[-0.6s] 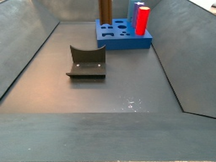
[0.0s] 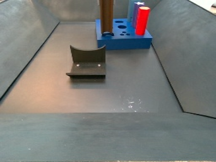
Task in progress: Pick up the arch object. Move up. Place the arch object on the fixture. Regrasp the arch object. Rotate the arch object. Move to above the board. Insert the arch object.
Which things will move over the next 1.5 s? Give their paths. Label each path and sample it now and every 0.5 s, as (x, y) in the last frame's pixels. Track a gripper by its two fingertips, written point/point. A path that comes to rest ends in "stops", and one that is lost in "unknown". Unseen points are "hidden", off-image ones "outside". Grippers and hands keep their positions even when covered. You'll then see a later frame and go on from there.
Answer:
brown arch peg: (107, 16) (108, 18) (109, 21) (110, 25)
gripper: (101, 4)/(111, 4) (102, 8)/(112, 7) (104, 16)/(113, 15) (105, 22)/(114, 21)

